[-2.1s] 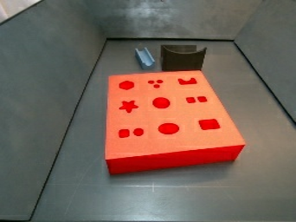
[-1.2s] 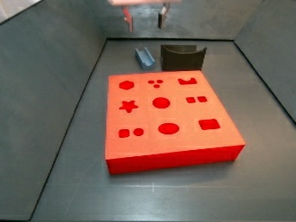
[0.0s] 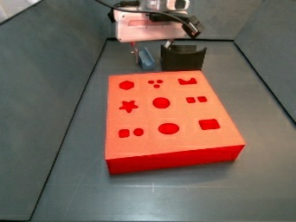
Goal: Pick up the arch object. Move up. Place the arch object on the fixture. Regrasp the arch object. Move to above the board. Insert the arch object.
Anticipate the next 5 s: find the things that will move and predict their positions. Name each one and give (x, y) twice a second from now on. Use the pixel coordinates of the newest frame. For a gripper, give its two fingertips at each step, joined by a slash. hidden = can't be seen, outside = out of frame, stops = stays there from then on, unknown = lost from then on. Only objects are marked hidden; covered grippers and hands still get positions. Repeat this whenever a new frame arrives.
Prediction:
blue arch block: (145, 58) (145, 58) (145, 59) (144, 59) (144, 59) (146, 54) (146, 42) (147, 28) (147, 11) (155, 4) (166, 4)
gripper: (164, 60)/(139, 63) (159, 63)/(135, 66) (157, 63)/(133, 67) (151, 65)/(140, 66) (152, 64)/(141, 66) (154, 62)/(143, 64) (153, 49)/(141, 51) (154, 35)/(142, 36) (155, 16)/(142, 18) (160, 8)/(146, 9) (178, 11)/(164, 12)

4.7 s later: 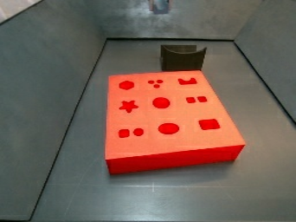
blue arch block: (160, 5) (170, 4) (180, 4) (187, 3) (186, 5) (185, 19) (183, 37) (183, 50) stops
gripper: (168, 9)/(154, 10) (184, 11)/(171, 13) (195, 12)/(181, 13) (197, 7)/(182, 8) (196, 6)/(182, 7) (195, 15)/(181, 15) (192, 42)/(179, 41) (192, 50)/(179, 49) (200, 47)/(172, 46) (205, 25)/(175, 23) (211, 8)/(178, 5)

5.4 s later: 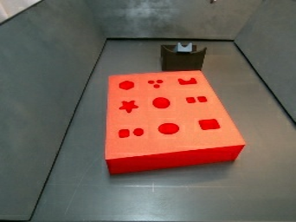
blue arch block: (182, 51) (182, 51) (182, 51) (182, 51) (182, 51) (182, 51) (182, 51) (182, 51) (182, 51) (183, 50) (185, 41)
gripper: (212, 3)/outside (211, 3)/outside (210, 2)/outside outside outside outside (200, 13)/(169, 11) (196, 34)/(168, 33) (194, 49)/(168, 49) (195, 50)/(169, 50) (192, 42)/(179, 43)

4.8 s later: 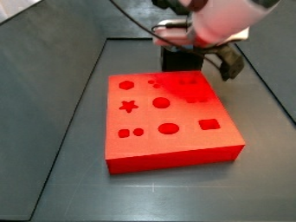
blue arch block: (183, 49) (188, 31) (193, 10) hidden hidden hidden hidden hidden hidden hidden hidden
gripper: (189, 48)/(177, 48) (196, 30)/(182, 31) (201, 8)/(186, 8) outside outside outside outside outside outside outside outside

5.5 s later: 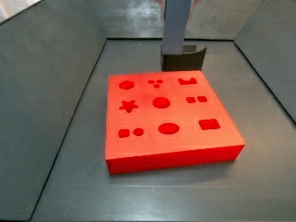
blue arch block: (175, 26) (175, 37) (174, 48) (183, 48) (191, 51) (198, 55) (198, 59) (197, 61) (196, 61) stops
gripper: (187, 21)/(167, 20) (185, 38)/(167, 39) (183, 43)/(165, 43) (193, 42)/(175, 43) (201, 46)/(183, 47) (207, 50)/(190, 51) (207, 54)/(190, 55) (206, 55)/(189, 57) (204, 56)/(187, 57) stops

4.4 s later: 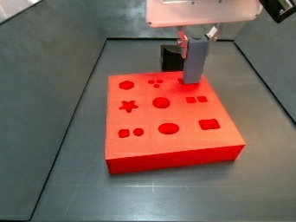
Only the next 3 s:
blue arch block: (195, 61) (194, 61) (193, 61) (191, 62) (190, 63) (188, 64) (187, 65)
gripper: (204, 56)/(187, 57) (202, 56)/(185, 57) (202, 56)/(185, 57) (201, 56)/(184, 58) (199, 58)/(182, 59) (196, 61)/(180, 62) (195, 61)/(179, 62)

